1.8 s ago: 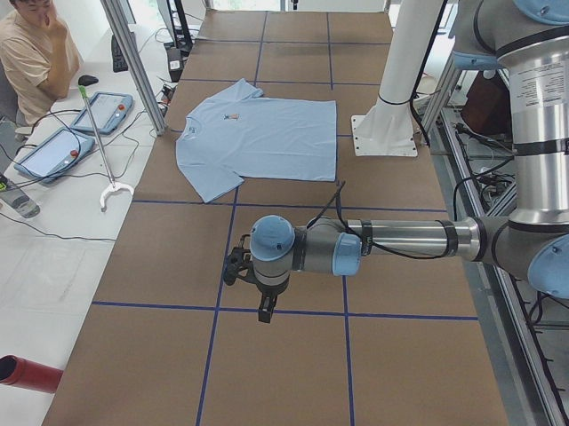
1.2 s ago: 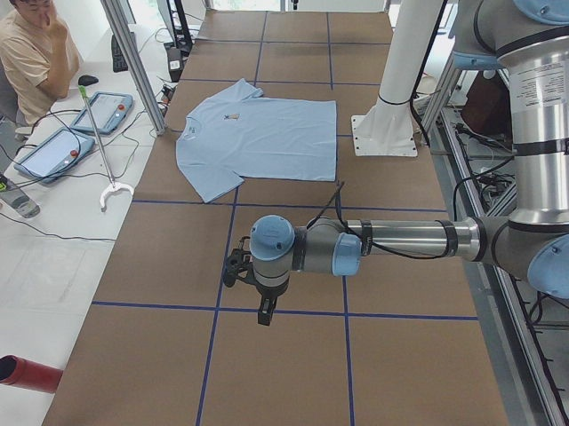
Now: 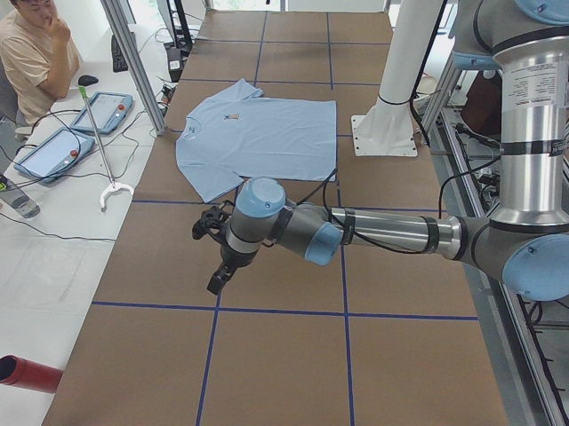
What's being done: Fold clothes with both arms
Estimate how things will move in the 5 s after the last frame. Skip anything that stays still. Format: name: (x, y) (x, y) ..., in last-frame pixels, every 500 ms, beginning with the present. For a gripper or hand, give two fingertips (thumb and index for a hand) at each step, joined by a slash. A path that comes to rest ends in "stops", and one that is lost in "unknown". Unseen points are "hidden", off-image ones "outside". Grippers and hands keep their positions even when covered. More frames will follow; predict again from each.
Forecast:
robot's left gripper: (218, 292)/(238, 267) (188, 261)/(214, 242) (188, 258)/(215, 240) (189, 257)/(216, 239) (191, 256)/(217, 238) stops
robot's right gripper: (269, 6)/outside (258, 13)/(253, 6) (247, 39)/(245, 32) (243, 68)/(243, 60) (246, 78)/(246, 72) (247, 81)/(247, 76) (245, 82)/(245, 78) (244, 82)/(244, 79) (242, 81)/(242, 81) (235, 83)/(235, 83) (233, 99)/(233, 98)

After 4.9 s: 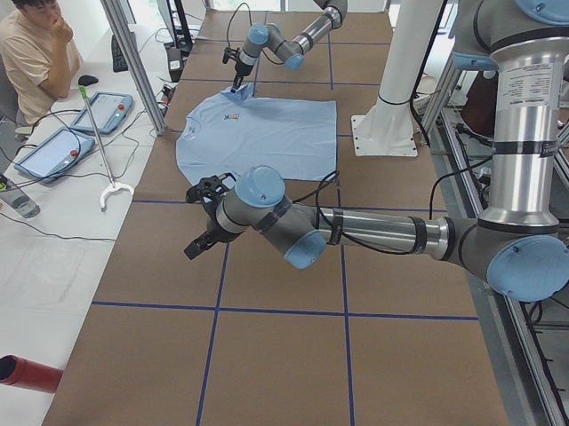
person's hand: (52, 27)/(60, 19) (53, 27)/(60, 19) (54, 27)/(60, 19) (49, 27)/(54, 18) (39, 25)/(43, 15) (33, 24)/(34, 13) (30, 25)/(26, 13) (26, 26)/(18, 13) (24, 27)/(14, 14) (22, 28)/(11, 14) (20, 28)/(9, 14)
robot's left gripper: (192, 254)/(219, 235) (193, 254)/(220, 236) (193, 254)/(220, 236) (194, 254)/(221, 235) (196, 255)/(222, 236) (197, 246)/(223, 227) (194, 214)/(211, 192) (194, 200)/(200, 186) (196, 201)/(200, 190) (200, 203)/(203, 194) (202, 204)/(205, 195)
robot's right gripper: (233, 97)/(233, 97) (230, 108)/(230, 108) (225, 107)/(225, 107) (219, 107)/(219, 107) (218, 111)/(223, 105) (215, 95)/(219, 83) (222, 52)/(222, 43) (233, 27)/(231, 19) stops

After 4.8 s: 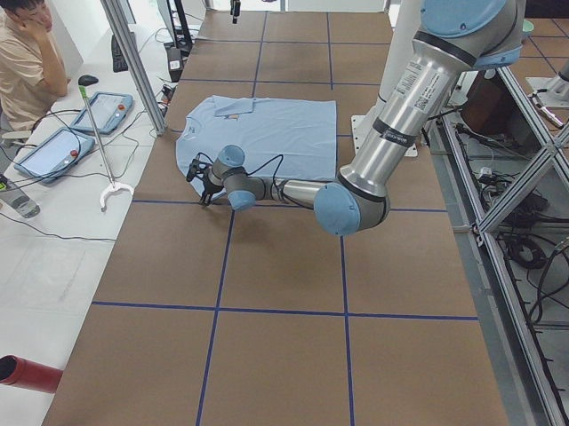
robot's left gripper: (202, 204)/(205, 194) (203, 203)/(206, 196) (205, 197)/(205, 196) (207, 177)/(207, 177) (216, 157)/(216, 156) (216, 151)/(216, 151) (217, 149)/(218, 149) (223, 148)/(227, 134) (242, 147)/(248, 129) (281, 154)/(285, 134) (314, 172)/(314, 153)
robot's right gripper: (235, 25)/(233, 17) (235, 25)/(233, 17) (235, 25)/(233, 17) (235, 25)/(233, 17) (235, 26)/(234, 18) (236, 27)/(234, 19) (236, 27)/(234, 20) (244, 39)/(243, 32) (270, 59)/(272, 53) (307, 74)/(311, 69) (323, 80)/(327, 75)

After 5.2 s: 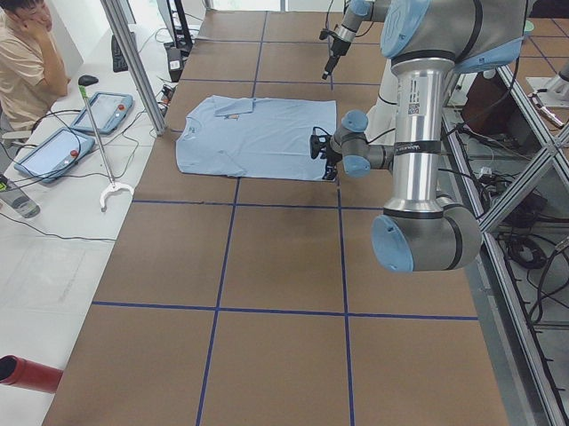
robot's left gripper: (324, 179)/(323, 160) (333, 180)/(330, 167) (333, 180)/(331, 169) (333, 181)/(331, 169) (333, 179)/(331, 172) (332, 175)/(332, 174) (332, 167)/(332, 167) stops
robot's right gripper: (324, 80)/(328, 76) (324, 80)/(328, 76) (324, 80)/(328, 76) (324, 80)/(328, 76) (324, 80)/(328, 76) (325, 81)/(329, 77) (328, 90)/(333, 86) (330, 100)/(334, 96) (332, 102)/(336, 98) stops

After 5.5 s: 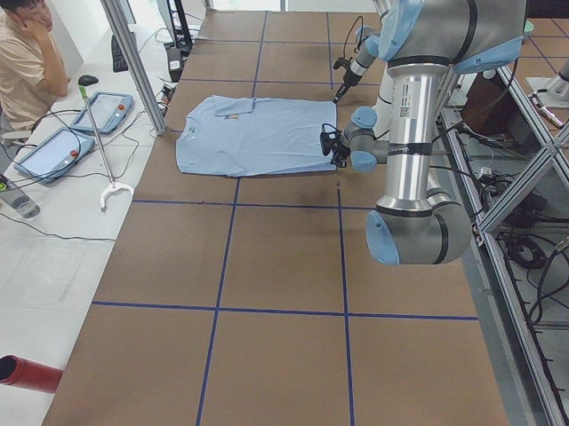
light blue T-shirt: (257, 137) (258, 133) (260, 131) (264, 133) (269, 135) (268, 136) (265, 136) (263, 140) stops
robot's left gripper: (332, 163)/(332, 163) (332, 162)/(332, 161) (340, 137)/(340, 137) (358, 106)/(358, 105) (329, 104)/(329, 104) (290, 114)/(290, 114) (256, 131)/(256, 131) (232, 153)/(232, 152) (222, 170)/(222, 169) stops
robot's right gripper: (334, 104)/(335, 103) (334, 102)/(334, 102) (338, 83)/(338, 83) (343, 60)/(343, 60) (323, 52)/(323, 52) (292, 54)/(292, 54) (267, 67)/(267, 67) (250, 89)/(250, 89) (246, 97)/(246, 97) stops

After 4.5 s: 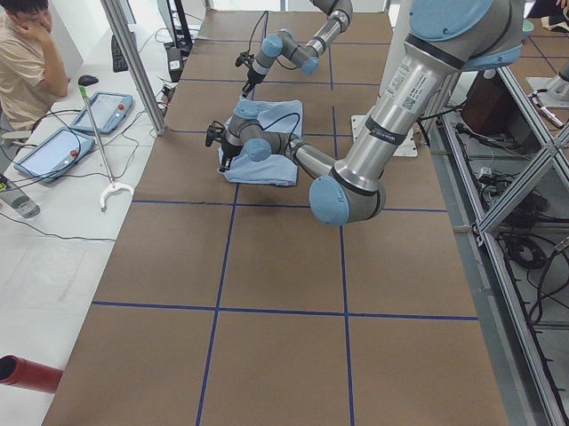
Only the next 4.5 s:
light blue T-shirt: (262, 144) (262, 144) (262, 144) (262, 144) (262, 144) (262, 144) (256, 148) (247, 155) (240, 159) (234, 162)
person's hand: (20, 32)/(11, 18) (22, 32)/(13, 18) (24, 31)/(15, 18) (28, 31)/(23, 18) (32, 35)/(36, 24) (30, 35)/(35, 25) (29, 33)/(35, 24) stops
robot's left gripper: (222, 171)/(222, 171) (222, 172)/(223, 166) (241, 174)/(248, 158) (279, 181)/(282, 166) (290, 183)/(291, 176) (290, 179)/(290, 179) (282, 185)/(282, 185) (232, 198)/(232, 198) (186, 194)/(186, 194) (182, 186)/(186, 182)

